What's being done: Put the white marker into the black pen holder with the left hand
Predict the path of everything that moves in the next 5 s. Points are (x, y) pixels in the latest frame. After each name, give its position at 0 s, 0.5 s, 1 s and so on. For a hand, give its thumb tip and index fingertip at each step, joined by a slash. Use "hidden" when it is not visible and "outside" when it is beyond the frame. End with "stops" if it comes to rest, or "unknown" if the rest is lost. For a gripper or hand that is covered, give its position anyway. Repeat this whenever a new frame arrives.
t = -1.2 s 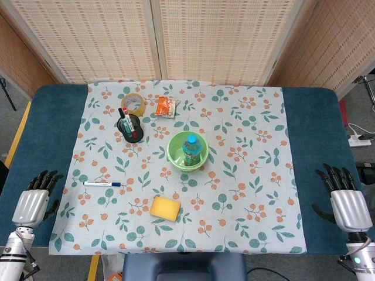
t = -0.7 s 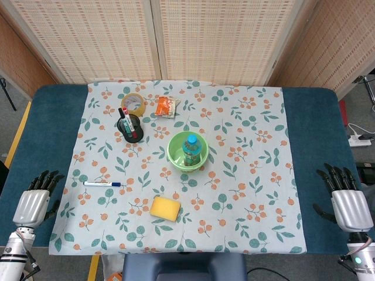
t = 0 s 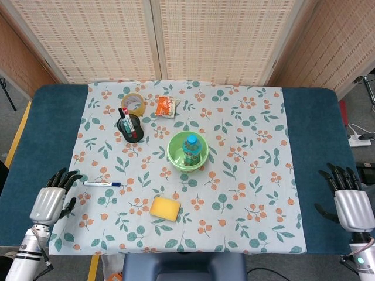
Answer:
white marker with blue cap: (102, 184) (102, 184) (102, 184) (102, 184) (102, 184) (101, 185) (101, 186) (101, 185) (99, 179) (100, 153) (114, 133)
left robot hand: (75, 198)/(82, 176) (114, 194)/(122, 179) (109, 186)/(116, 174) (105, 188)/(112, 176) (105, 190)/(112, 178) (106, 189)/(113, 180) (107, 188)/(113, 181) (107, 187)/(112, 182) (106, 181)/(110, 176) (106, 157)/(110, 150) (121, 138)/(122, 131)
right robot hand: (315, 204)/(319, 171) (316, 204)/(319, 171) (316, 203)/(320, 170) (317, 203)/(321, 170) (317, 202)/(321, 170) (317, 202)/(321, 170) (318, 201)/(322, 170) (318, 201)/(322, 170) (319, 201)/(324, 169) stops

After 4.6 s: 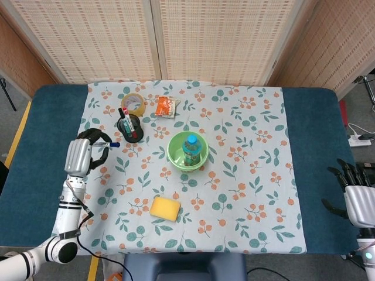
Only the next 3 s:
white marker with blue cap: (101, 145) (117, 130) (135, 121) stops
left robot hand: (107, 148)/(111, 142) (124, 135)/(125, 128) (138, 122)/(141, 113) (136, 123)/(139, 115) (133, 121)/(136, 99) (117, 110)/(121, 87) (61, 183)/(67, 161)
right robot hand: (322, 199)/(328, 167) (320, 199)/(325, 167) (319, 200)/(323, 168) (319, 199)/(323, 168) (318, 200)/(322, 168) (315, 200)/(319, 169) (311, 203)/(313, 171)

